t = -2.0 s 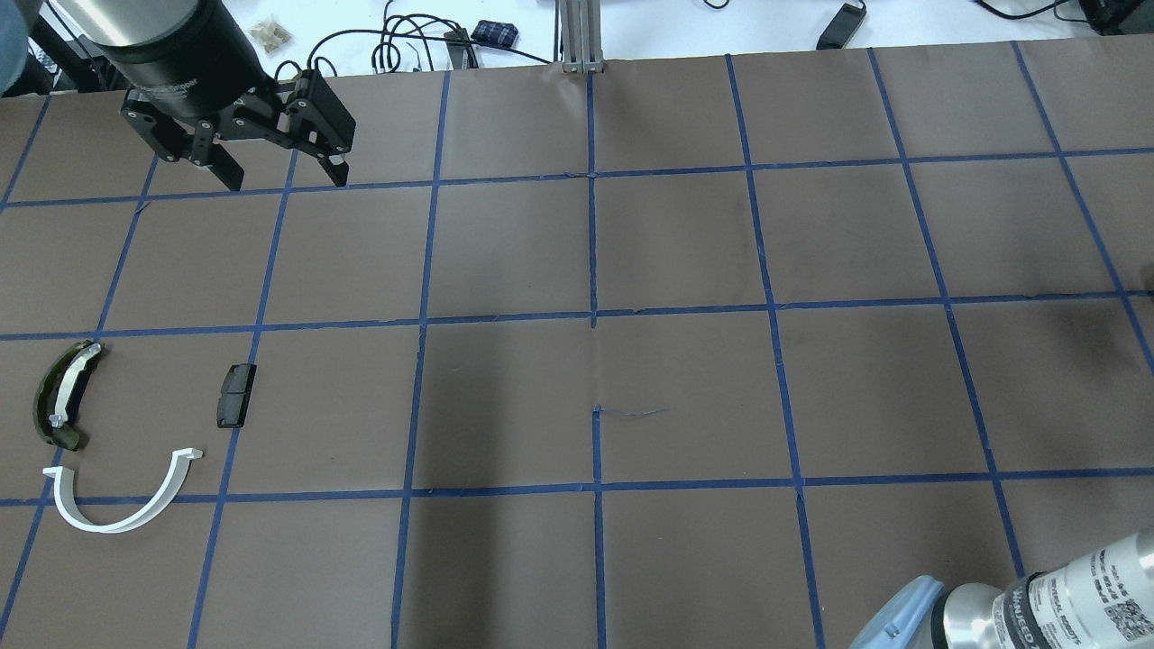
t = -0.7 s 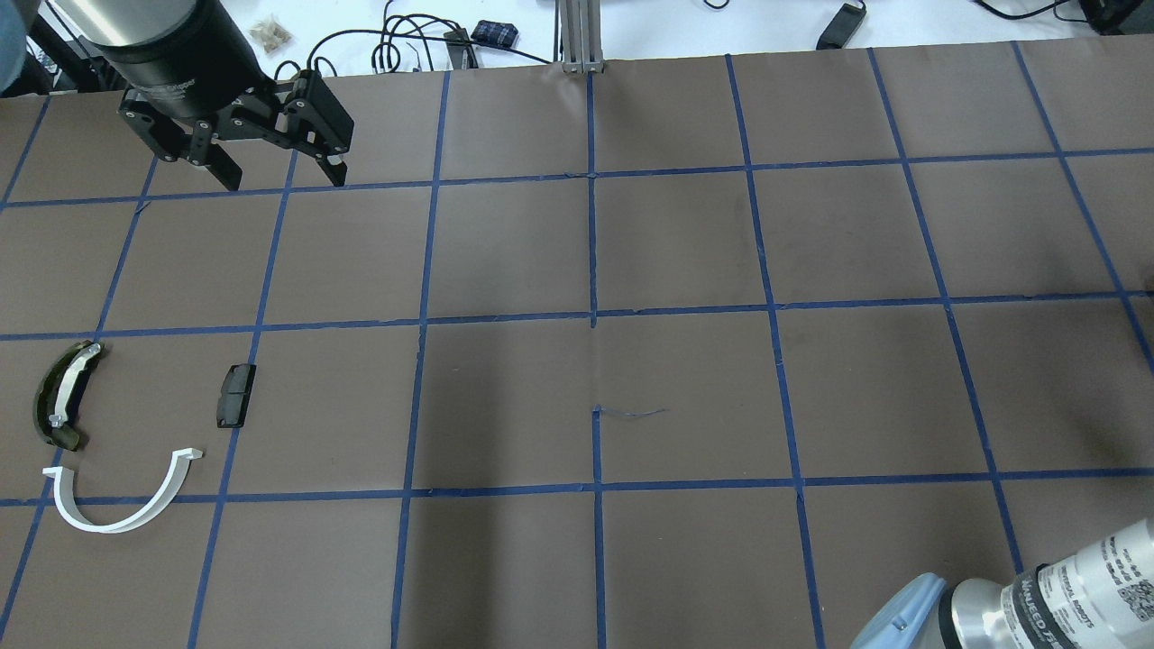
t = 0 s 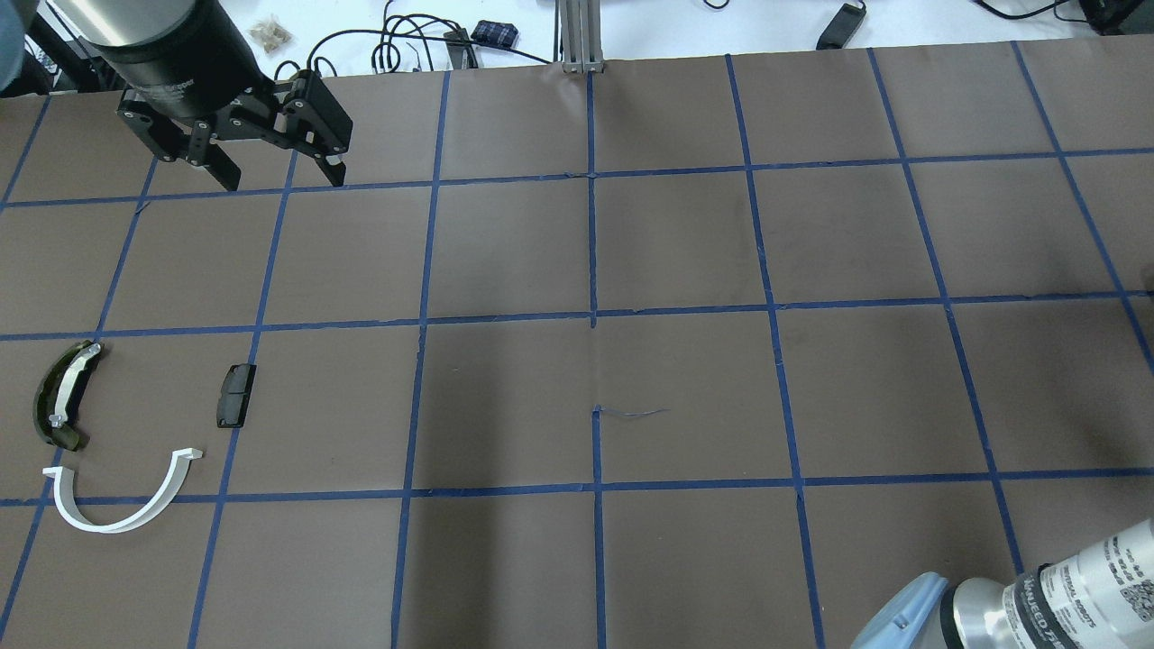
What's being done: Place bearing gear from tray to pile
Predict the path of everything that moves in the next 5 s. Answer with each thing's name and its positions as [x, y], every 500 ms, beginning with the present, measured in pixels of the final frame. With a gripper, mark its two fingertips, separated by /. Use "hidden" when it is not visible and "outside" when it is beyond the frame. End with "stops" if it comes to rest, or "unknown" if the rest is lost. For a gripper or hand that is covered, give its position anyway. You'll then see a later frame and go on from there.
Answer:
small black bearing gear: hidden hidden [1098, 229] [750, 231] [614, 296] [600, 312] [599, 322] [599, 332] stops
robot's left gripper: [242, 184]/[338, 178] [243, 181]/[339, 176] [243, 182]/[339, 177] [243, 182]/[339, 177] [244, 182]/[340, 177] [244, 182]/[340, 177] [246, 183]/[341, 178] [295, 207]/[385, 193] [468, 261]/[544, 248] [560, 323]/[626, 314] [583, 337]/[642, 331]
robot's right gripper: outside outside [1031, 202]/[1042, 189] [747, 226]/[762, 219] [602, 292]/[618, 287] [588, 315]/[624, 305] [649, 241]/[712, 219] [871, 194]/[936, 172] outside outside outside

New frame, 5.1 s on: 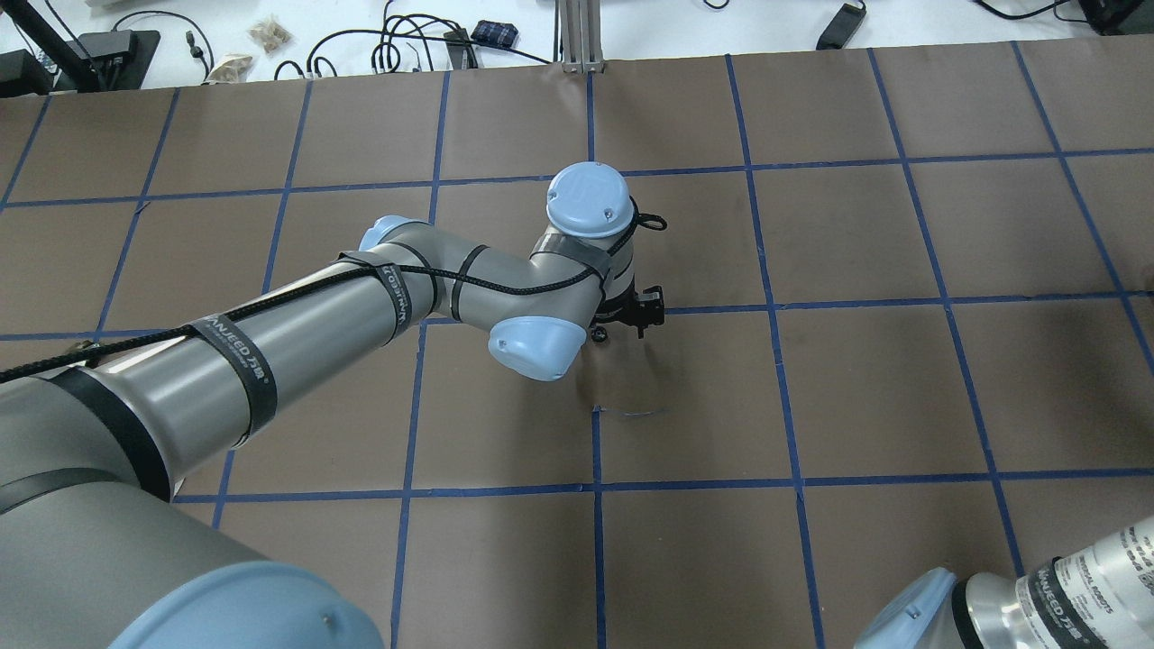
small black bearing gear: [599, 334] [599, 334] [588, 334] [461, 315] [335, 296] [157, 332] [162, 355] [168, 377] [179, 386] stops
small black bearing gear: hidden hidden hidden hidden [1104, 224] [831, 210] [692, 271] [577, 321] stops
robot's left gripper: [582, 337]/[641, 330] [575, 336]/[622, 332] [594, 334]/[614, 332] [526, 300]/[547, 299] [313, 294]/[336, 296] [147, 334]/[168, 337] [148, 368]/[166, 370] [157, 373]/[176, 376] [167, 316]/[214, 323] [315, 291]/[368, 291] [467, 304]/[523, 296]
robot's right gripper: outside outside outside outside [1106, 223]/[1115, 213] [821, 214]/[835, 207] [605, 294]/[621, 292] [583, 308]/[604, 306] [591, 266]/[658, 254] [713, 196]/[800, 182] [815, 176]/[919, 169]

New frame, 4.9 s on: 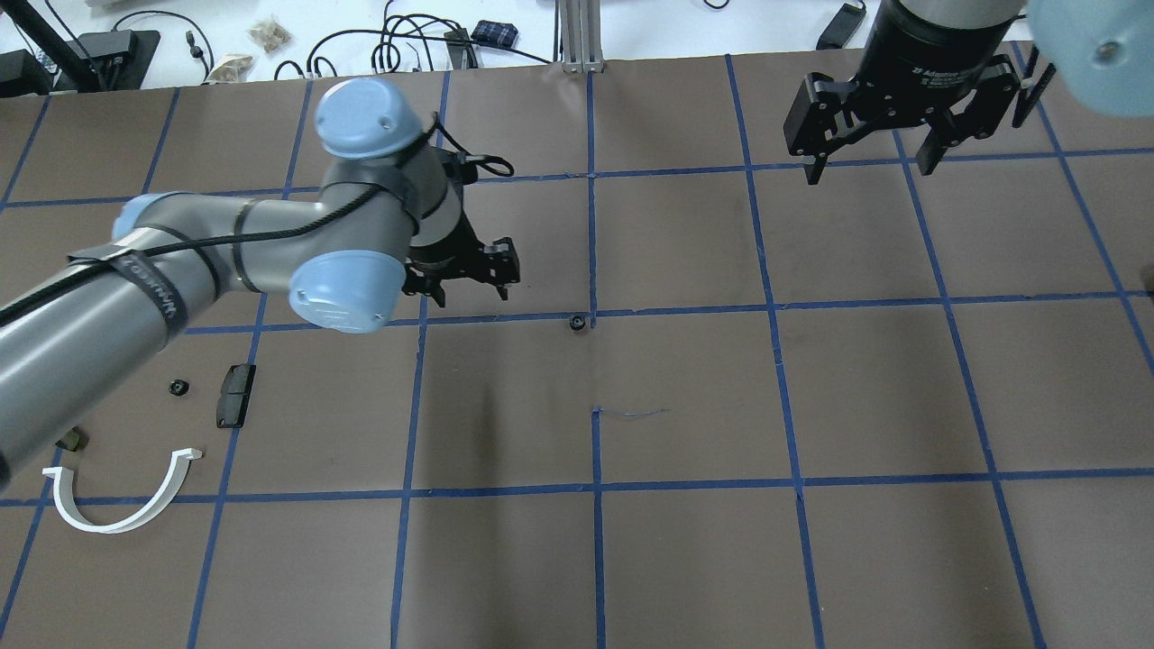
small black bearing gear: [577, 323] [577, 323] [577, 323] [565, 318] [522, 301] [443, 302] [301, 337] [158, 371] [117, 386] [137, 389] [156, 393]
robot's left gripper: [444, 299]/[501, 292] [527, 312]/[581, 305] [546, 308]/[597, 301] [558, 319]/[596, 315] [562, 314]/[578, 312] [423, 273]/[439, 273] [239, 304]/[255, 304] [105, 361]/[119, 362] [126, 401]/[139, 402] [138, 402]/[151, 402] [156, 392]/[169, 393]

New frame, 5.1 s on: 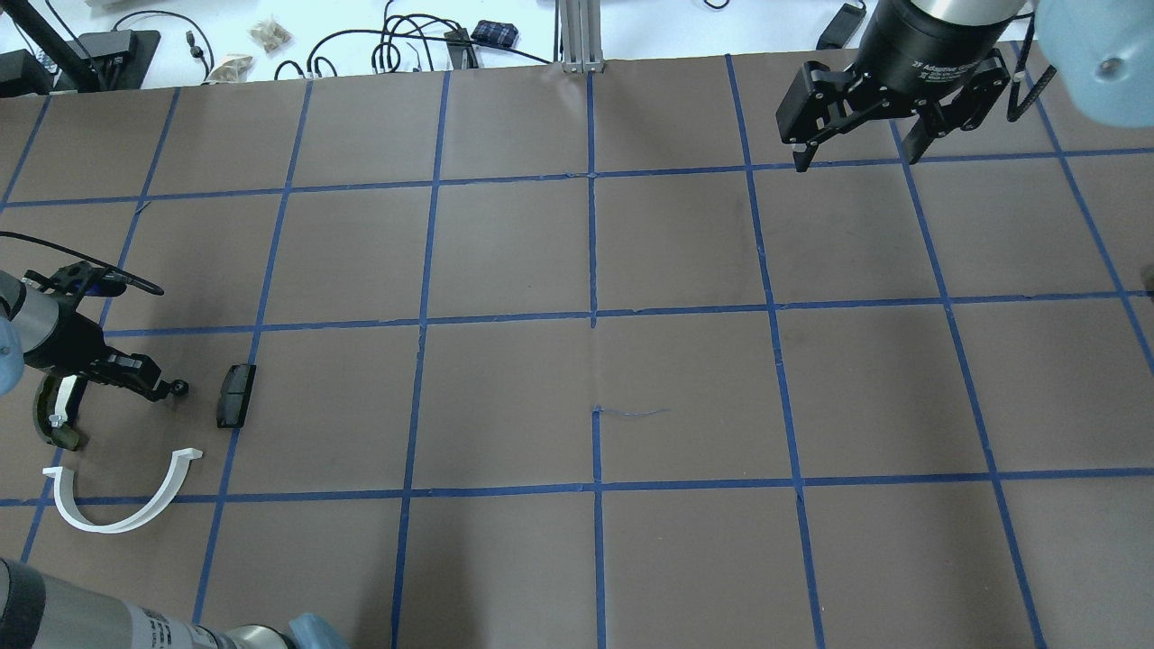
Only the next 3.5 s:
robot's left gripper: [157, 392]/[169, 393] [139, 380]/[176, 383] [196, 318]/[244, 322] [268, 232]/[338, 231] [333, 197]/[423, 196] [276, 214]/[371, 210] [267, 226]/[363, 218] [260, 212]/[355, 204]

